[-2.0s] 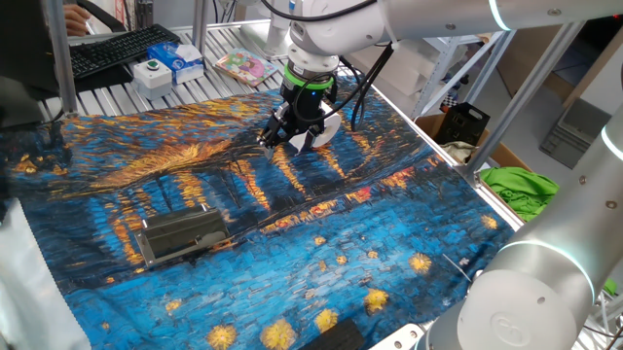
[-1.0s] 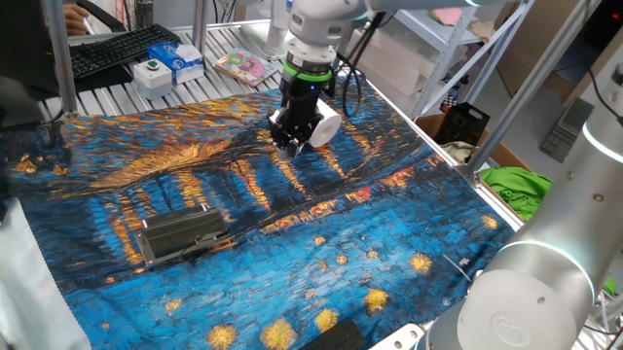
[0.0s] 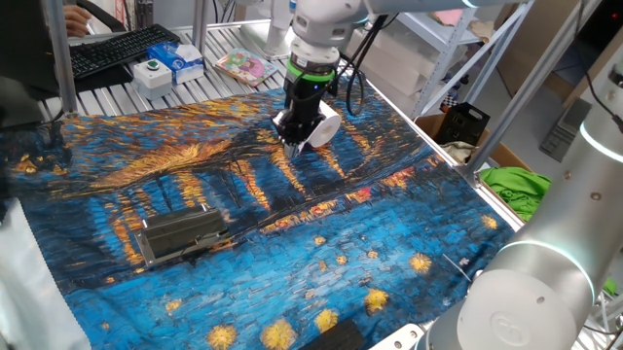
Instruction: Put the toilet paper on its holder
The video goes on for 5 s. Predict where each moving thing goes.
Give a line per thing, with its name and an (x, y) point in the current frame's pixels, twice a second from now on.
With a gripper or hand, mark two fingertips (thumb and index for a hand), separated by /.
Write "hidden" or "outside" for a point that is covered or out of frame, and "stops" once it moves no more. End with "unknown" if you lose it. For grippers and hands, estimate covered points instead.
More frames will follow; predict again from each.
gripper: (289, 153)/(289, 153) (293, 145)/(293, 145) (295, 136)/(295, 136) (298, 133)/(298, 133) stops

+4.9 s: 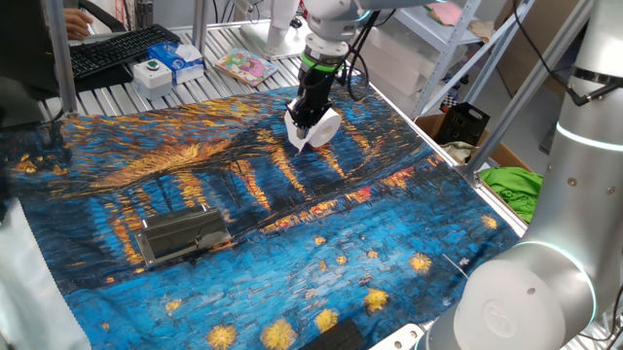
gripper: (300, 137)/(300, 137) (298, 128)/(298, 128) (296, 118)/(296, 118) (294, 112)/(294, 112) (299, 110)/(299, 110) (302, 108)/(302, 108) (303, 108)/(303, 108) (303, 108)/(303, 108) (303, 108)/(303, 108) (301, 109)/(305, 108) (297, 109)/(308, 106)

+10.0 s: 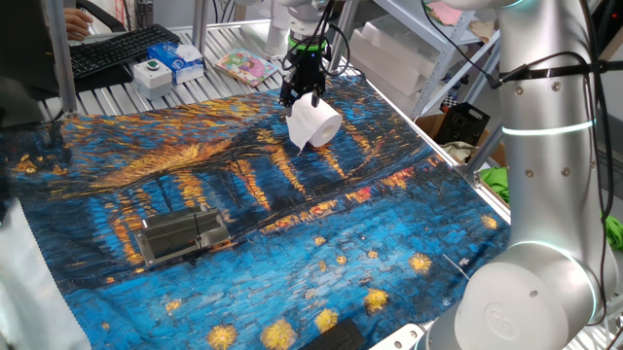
gripper: (288, 115)/(312, 106) (290, 114)/(312, 105) (292, 109)/(314, 100) (297, 107)/(319, 98) (299, 106)/(326, 96) (301, 108)/(328, 97) (300, 113)/(327, 103) (298, 116)/(325, 107) stops

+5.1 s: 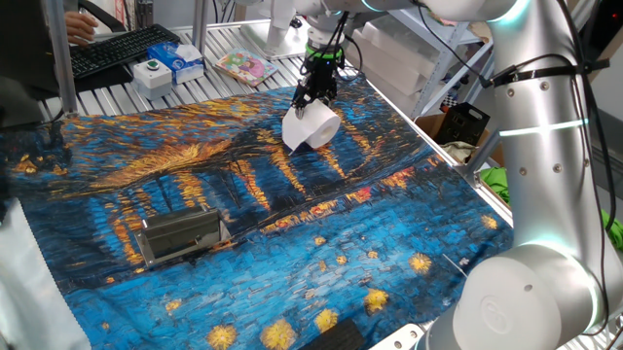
white toilet paper roll: (313, 123) (311, 123) (311, 122) (308, 122) (305, 122) (305, 128) (307, 142) (307, 149) (306, 154) (303, 157) (298, 159)
human hand: (97, 25)/(93, 39) (97, 25)/(93, 39) (97, 25)/(93, 39) (97, 25)/(93, 39) (96, 23)/(93, 37) (99, 6)/(95, 18) outside outside outside outside outside
gripper: (299, 117)/(323, 109) (296, 117)/(320, 109) (295, 116)/(320, 109) (291, 114)/(317, 108) (287, 114)/(316, 108) (287, 122)/(318, 118) (290, 132)/(322, 133) (292, 135)/(326, 142) (295, 140)/(327, 150) (294, 139)/(323, 155) (292, 140)/(315, 160)

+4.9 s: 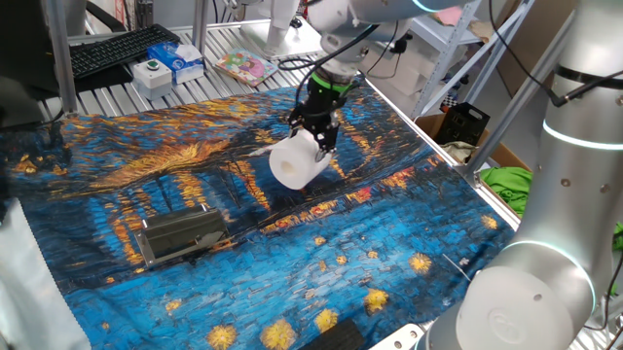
white toilet paper roll: (299, 159) (297, 159) (296, 159) (296, 159) (297, 160) (295, 160) (291, 162) (283, 168) (274, 174) (268, 178) (263, 181)
gripper: (292, 140)/(315, 160) (292, 140)/(312, 161) (292, 140)/(312, 160) (291, 140)/(313, 160) (291, 140)/(313, 161) (291, 140)/(312, 161) (286, 142)/(306, 164) (277, 147)/(296, 170) (267, 154)/(285, 178) (261, 161)/(278, 186) (255, 163)/(271, 189)

